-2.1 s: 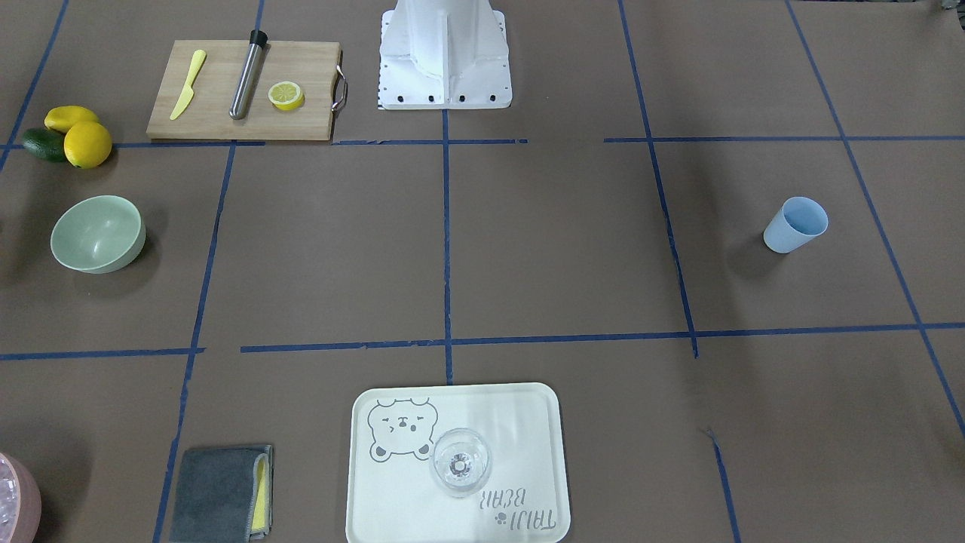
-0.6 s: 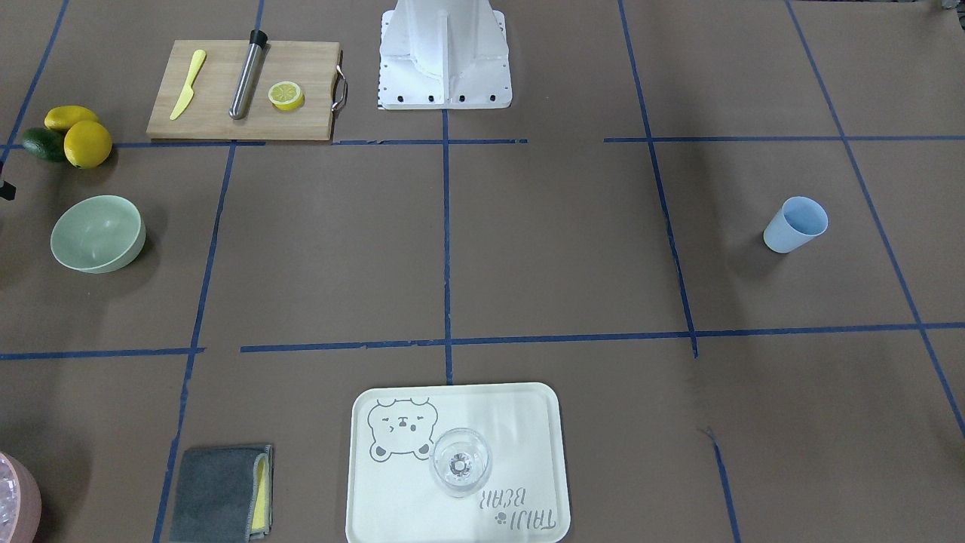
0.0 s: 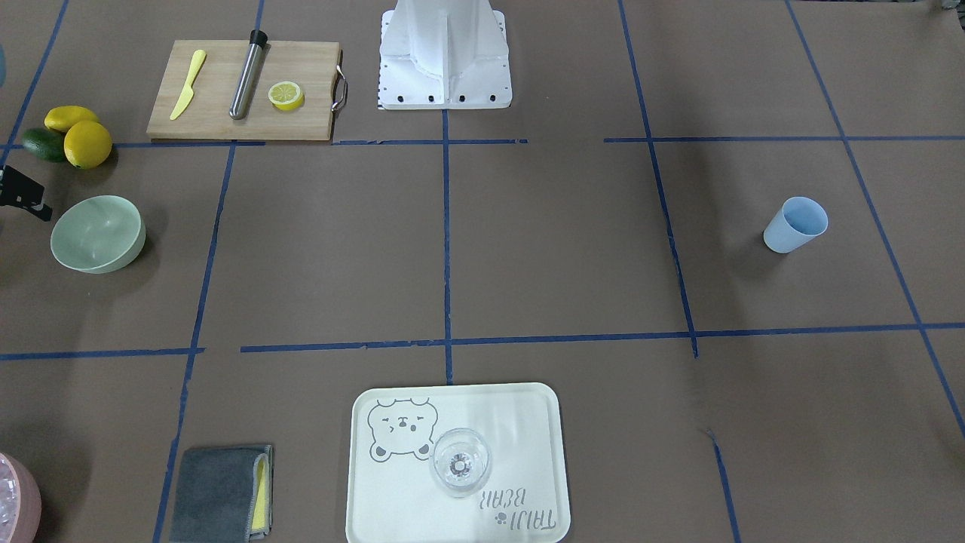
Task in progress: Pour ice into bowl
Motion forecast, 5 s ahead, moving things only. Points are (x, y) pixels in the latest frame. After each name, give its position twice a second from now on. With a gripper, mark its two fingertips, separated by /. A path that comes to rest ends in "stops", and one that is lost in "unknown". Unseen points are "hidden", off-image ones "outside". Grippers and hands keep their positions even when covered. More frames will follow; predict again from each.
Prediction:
green bowl: (98, 234) (100, 234) (102, 234) (163, 233) (287, 231) (413, 229) (490, 230) (494, 235) stops
robot's left gripper: outside outside outside outside outside outside outside outside (961, 212)/(907, 188) (898, 189)/(846, 169) (853, 191)/(808, 180)
robot's right gripper: (49, 216)/outside (76, 236)/(33, 244) (82, 240)/(67, 243) (96, 236)/(94, 236) (218, 236)/(216, 236) (389, 222)/(387, 221) (464, 225)/(462, 225) (468, 223)/(462, 221) (452, 210)/(410, 196) (391, 195)/(348, 183) (344, 211)/(302, 197)

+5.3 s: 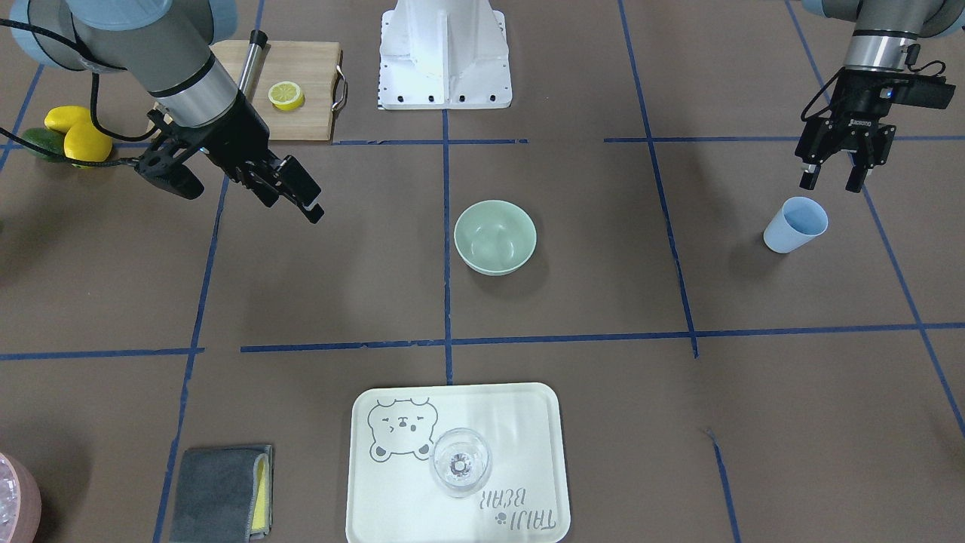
light blue cup: (796, 225) (796, 225) (796, 225) (796, 225) (796, 225) (796, 225) (797, 225) (797, 225) (798, 225) (799, 226) (718, 221)
robot's left gripper: (850, 193)/(806, 190) (836, 188)/(789, 188) (836, 188)/(788, 189) (821, 199)/(773, 200) (802, 212)/(755, 214) (807, 221)/(759, 224) (814, 233)/(766, 237) (817, 240)/(770, 245) (812, 244)/(768, 249) (799, 251)/(761, 250) (721, 255)/(678, 247)

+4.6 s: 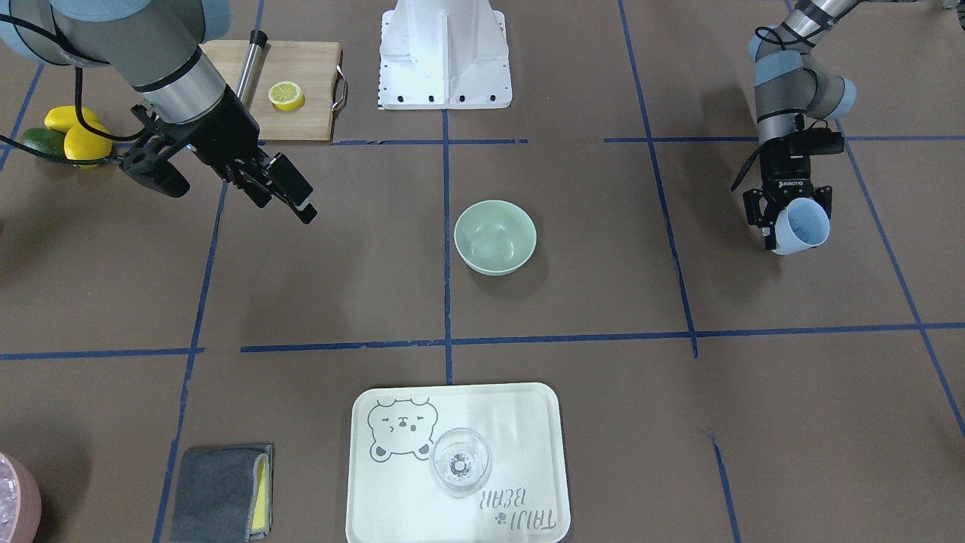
light blue cup: (799, 226) (699, 219) (601, 213) (566, 215) (552, 218) (549, 223) (547, 226) (544, 221) (549, 214) (558, 205) (584, 199)
ice cubes: hidden hidden (603, 214) hidden hidden hidden (496, 245) stops
robot's left gripper: (788, 253)/(748, 250) (702, 254)/(658, 246) (620, 243)/(577, 237) (581, 240)/(547, 238) (564, 246)/(551, 248) (553, 245)/(562, 245) (548, 248)/(563, 245) (544, 242)/(560, 240) (544, 227)/(549, 228) (577, 226)/(551, 229) (592, 227)/(550, 229)
robot's right gripper: (310, 218)/(268, 203) (301, 218)/(260, 203) (292, 221)/(251, 205) (286, 223)/(246, 207) (282, 226)/(242, 209) stops

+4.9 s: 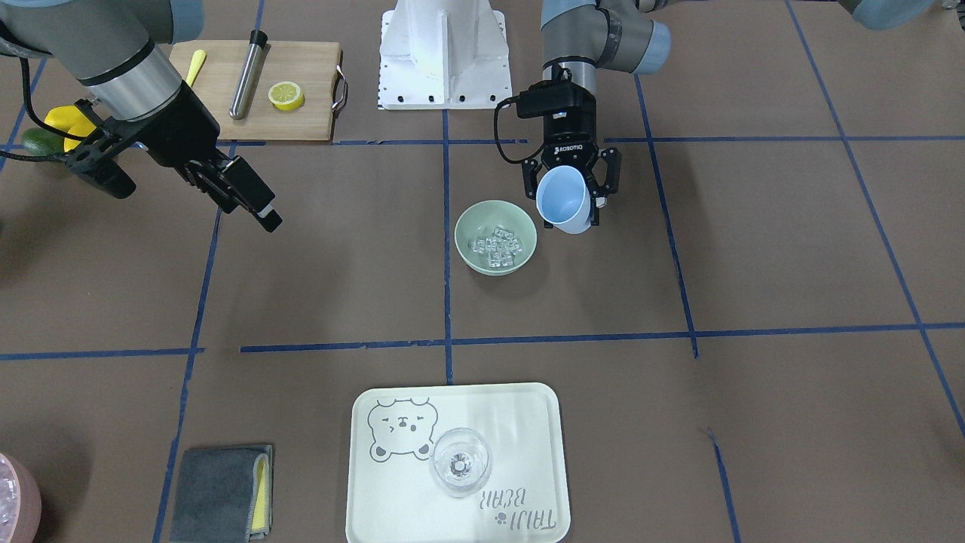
light blue cup: (564, 199) (643, 199) (722, 199) (785, 200) (788, 206) (791, 212) stops
robot's left gripper: (590, 225)/(549, 228) (620, 230)/(577, 232) (699, 227)/(660, 232) (809, 223)/(770, 228) (822, 231)/(787, 231) (809, 240)/(775, 241) (804, 241)/(770, 243) (801, 241)/(766, 242) (802, 236)/(755, 237) (803, 226)/(756, 225) (791, 214)/(745, 210)

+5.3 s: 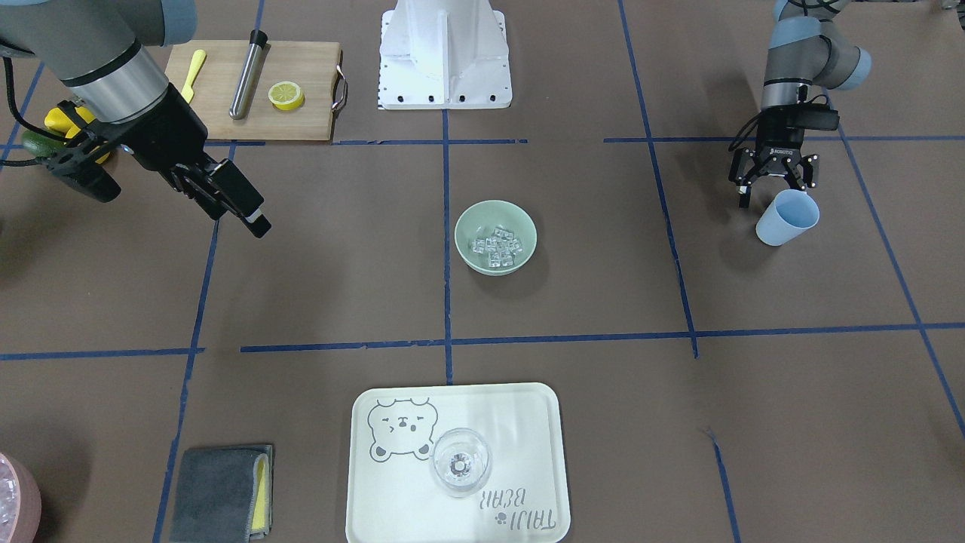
green bowl: (495, 237) (495, 237) (495, 237) (495, 237) (495, 237) (495, 237) (495, 237) (495, 237) (494, 238) (481, 238) (351, 235)
ice cubes: (496, 247) (496, 247) (496, 247) (496, 247) (496, 247) (496, 247) (496, 247) (496, 247) (495, 247) (484, 247) (359, 247)
robot's left gripper: (793, 204)/(746, 199) (824, 179)/(778, 170) (864, 155)/(816, 142) (883, 143)/(837, 124) (880, 169)/(831, 150) (900, 214)/(847, 195) outside/(907, 234) outside/(932, 244) stops
robot's right gripper: (264, 232)/(223, 217) (262, 227)/(222, 212) (259, 226)/(219, 211) (261, 228)/(218, 214) (292, 224)/(248, 213) (348, 227)/(300, 218) (422, 231)/(373, 223) (479, 236)/(430, 228) (482, 234)/(436, 230) (449, 245)/(443, 244) (346, 236)/(343, 235)

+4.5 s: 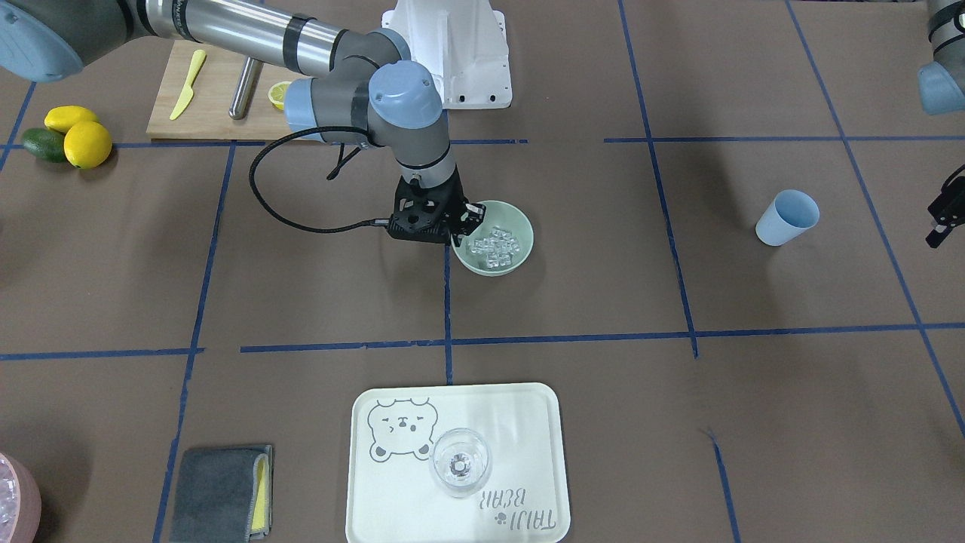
green bowl: (493, 238) (362, 236) (234, 232) (132, 228) (104, 226) (114, 234) (117, 239) stops
ice cubes: (495, 247) (370, 247) (247, 246) (147, 240) (122, 236) (131, 244) (133, 249) stops
robot's left gripper: outside/(934, 245) outside/(933, 245) outside/(934, 244) outside/(934, 242) outside/(936, 242) outside/(940, 243) outside/(940, 240) outside/(937, 236) outside outside outside
robot's right gripper: (454, 243)/(445, 242) (358, 237)/(356, 237) (178, 237)/(176, 237) (51, 223)/(49, 223) (70, 230)/(68, 230) (82, 239)/(80, 239) (95, 242)/(77, 243) (24, 246)/outside outside outside outside

